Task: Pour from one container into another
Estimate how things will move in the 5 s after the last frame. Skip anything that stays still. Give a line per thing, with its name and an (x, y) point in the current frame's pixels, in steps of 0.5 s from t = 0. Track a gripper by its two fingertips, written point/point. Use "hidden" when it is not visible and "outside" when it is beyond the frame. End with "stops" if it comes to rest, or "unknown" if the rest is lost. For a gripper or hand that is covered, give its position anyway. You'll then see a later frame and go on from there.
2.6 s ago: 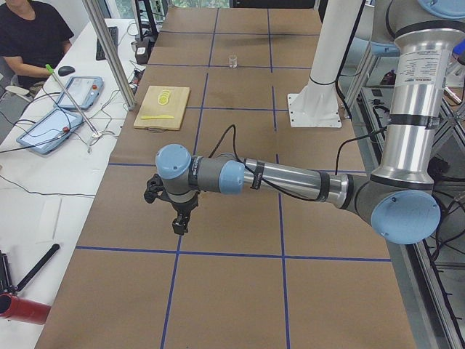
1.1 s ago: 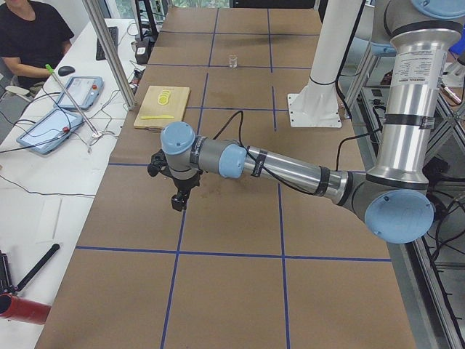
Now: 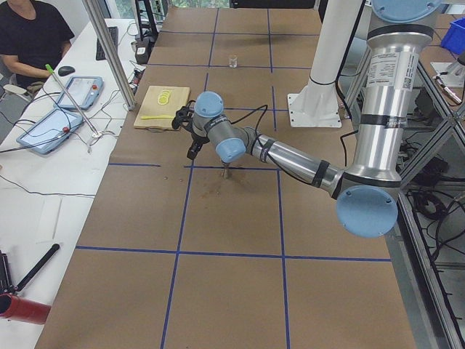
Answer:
robot's left gripper: (193, 158)/(204, 140) (195, 144)/(205, 127) (207, 140)/(213, 124) (222, 150)/(225, 132) (229, 156)/(232, 140) (229, 163)/(231, 147) (227, 168)/(229, 152) (227, 173)/(228, 158) (226, 175)/(227, 161) (225, 176)/(227, 163) (222, 176)/(224, 164)

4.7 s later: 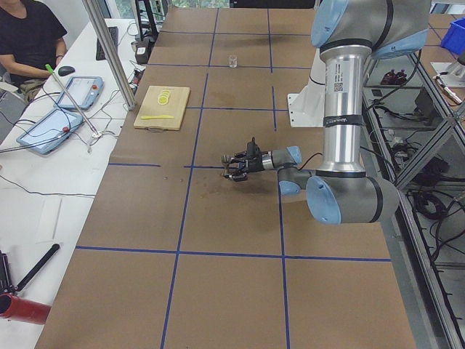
steel jigger: (226, 167) (226, 166) (226, 166) (225, 163) (224, 148) (222, 127) (223, 115) (223, 104) (223, 96) (222, 89) (222, 88)
robot's left gripper: (224, 176)/(226, 164) (222, 175)/(223, 164) (221, 172)/(222, 164) (220, 168)/(221, 164) (218, 155)/(219, 152) (218, 128)/(219, 126) (221, 110)/(222, 107) (220, 107)/(222, 105) (219, 100)/(221, 97) (219, 92)/(222, 90) (220, 92)/(222, 90)
robot's right gripper: (235, 9)/(232, 5) (235, 9)/(232, 5) (235, 9)/(232, 5) (235, 9)/(232, 5) (234, 9)/(230, 4) (229, 16)/(226, 12) (230, 31)/(226, 27) (234, 39)/(231, 35) (236, 43)/(234, 37) (238, 50)/(238, 43) (240, 57)/(240, 48)

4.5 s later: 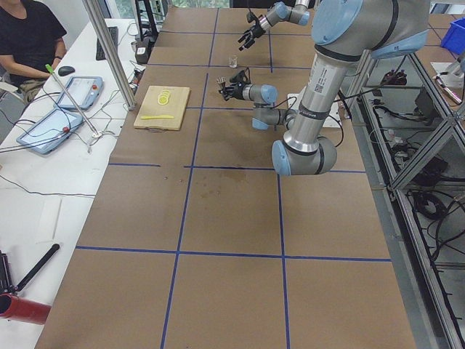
robot's right gripper: (239, 51)/(238, 43) (240, 57)/(240, 49) (239, 63)/(239, 54) (238, 65)/(238, 56) (236, 67)/(236, 58) (233, 67)/(234, 59) (232, 68)/(233, 60) (231, 68)/(232, 61) (230, 67)/(231, 63) (226, 67)/(226, 63) (221, 63)/(221, 58)

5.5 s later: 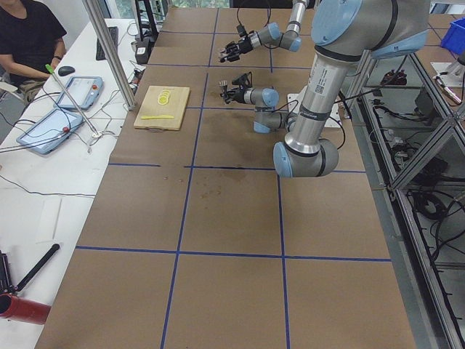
robot's right gripper: (220, 62)/(219, 57) (220, 63)/(219, 57) (222, 64)/(221, 57) (224, 66)/(222, 59) (226, 69)/(224, 62) (226, 70)/(224, 61) (224, 69)/(221, 61) stops

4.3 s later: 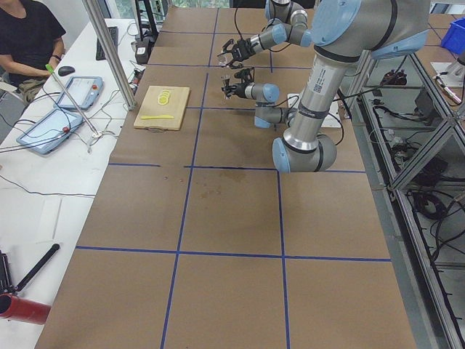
steel jigger: (226, 86) (226, 86) (226, 86) (227, 86) (227, 86) (227, 86) (227, 86) (227, 86) (227, 86) (226, 89) (226, 95)
small clear glass cup: (223, 59) (223, 59) (223, 60) (223, 60) (223, 60) (223, 60) (223, 59) (223, 59) (223, 56) (226, 49) (228, 45)
robot's right gripper: (221, 68)/(218, 59) (221, 68)/(217, 59) (221, 66)/(217, 57) (220, 65)/(216, 56) (220, 65)/(216, 56) (220, 64)/(215, 56) (219, 64)/(215, 55) (219, 64)/(215, 55) (219, 65)/(215, 55) (220, 60)/(218, 51) (224, 55)/(223, 48)

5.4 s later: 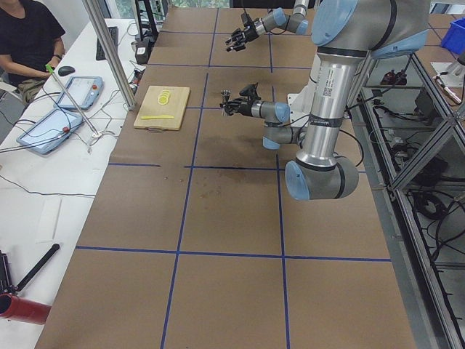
steel jigger: (225, 103) (227, 136) (230, 149) (234, 158) (237, 162) (238, 162) stops
robot's left gripper: (220, 105)/(223, 103) (221, 137)/(223, 135) (223, 160)/(225, 157) (229, 165)/(230, 162) (233, 167)/(234, 164) (234, 163)/(235, 160) (234, 166)/(235, 162) (234, 165)/(236, 162) (234, 166)/(236, 163) stops

